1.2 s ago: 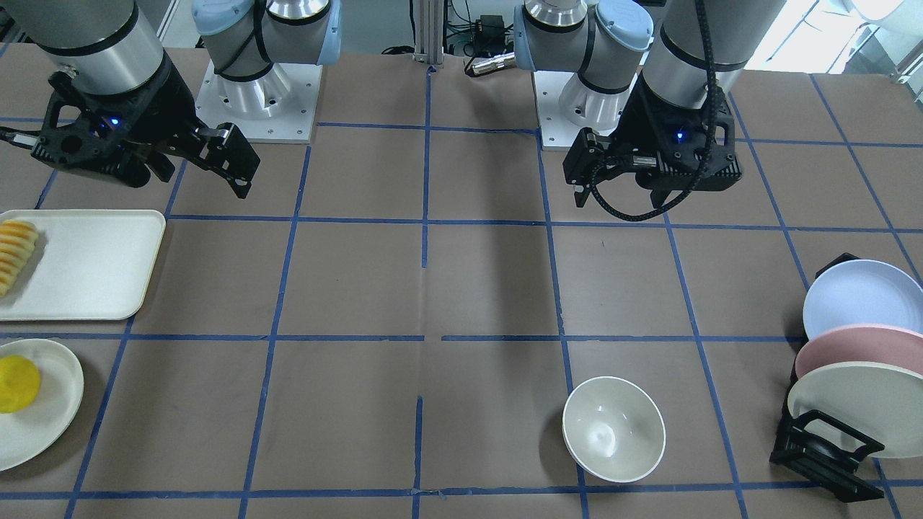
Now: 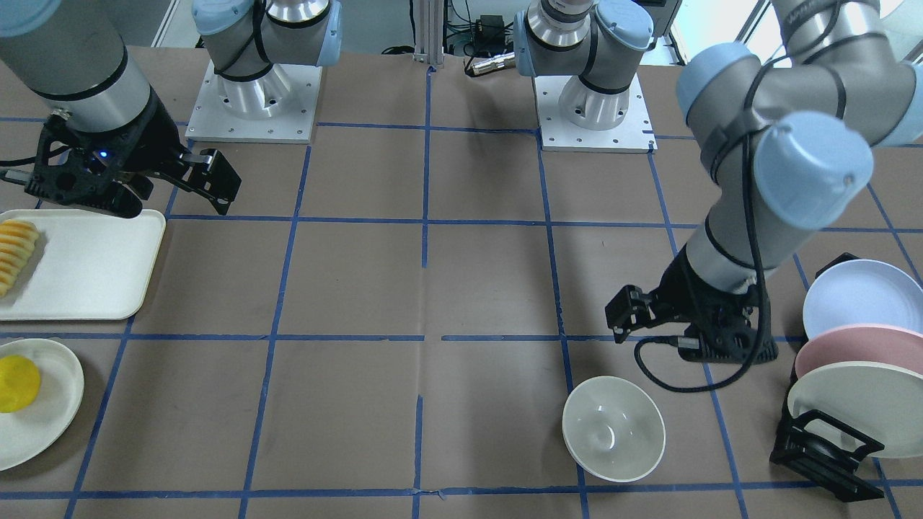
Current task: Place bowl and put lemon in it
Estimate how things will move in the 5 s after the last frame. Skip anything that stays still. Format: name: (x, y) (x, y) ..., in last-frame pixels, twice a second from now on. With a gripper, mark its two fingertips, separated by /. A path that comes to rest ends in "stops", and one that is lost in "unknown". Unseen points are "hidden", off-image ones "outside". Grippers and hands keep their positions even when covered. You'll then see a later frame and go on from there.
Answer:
white bowl: (613, 428) (613, 428) (613, 428) (613, 428) (610, 433) (608, 438) (586, 428) (559, 413) (513, 385) (463, 355) (417, 326)
yellow lemon: (13, 383) (13, 383) (13, 383) (13, 383) (13, 383) (13, 383) (10, 386) (6, 389) (20, 374) (37, 355) (57, 337)
robot's left gripper: (683, 340)/(618, 338) (682, 413)/(623, 411) (676, 428)/(620, 427) (680, 428)/(627, 429) (676, 436)/(631, 438) (650, 441)/(642, 441) (644, 442)/(644, 442) (614, 420)/(614, 420) (517, 371)/(517, 371) (454, 333)/(454, 333) (459, 331)/(459, 331)
robot's right gripper: (223, 210)/(152, 195) (168, 247)/(96, 235) (78, 302)/(2, 300) (27, 335)/outside (31, 359)/outside (24, 375)/outside (32, 375)/outside (30, 378)/outside outside (25, 345)/outside (91, 330)/(41, 334)

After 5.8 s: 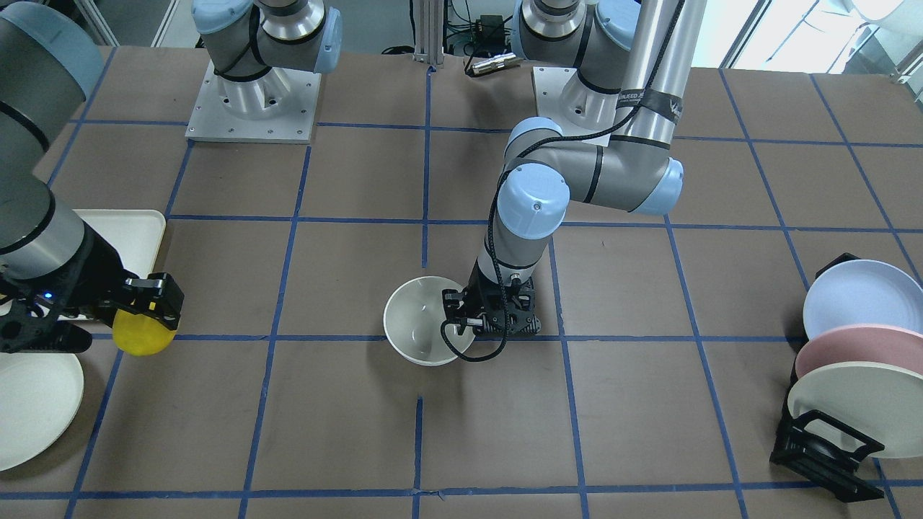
yellow lemon: (143, 330) (229, 322) (318, 324) (395, 328) (426, 335) (434, 332) stops
robot's left gripper: (483, 331)/(466, 331) (518, 307)/(463, 307) (600, 236)/(537, 237) (645, 201)/(578, 201) (659, 196)/(591, 194) (662, 203)/(595, 201) stops
robot's right gripper: (173, 323)/(124, 323) (261, 318)/(215, 313) (343, 313)/(299, 308) (421, 323)/(380, 322) (444, 339)/(405, 339) (453, 331)/(415, 332) (449, 320)/(413, 320) (452, 318)/(400, 318) (419, 316)/(360, 314) (291, 292)/(224, 287) (243, 206)/(171, 196)

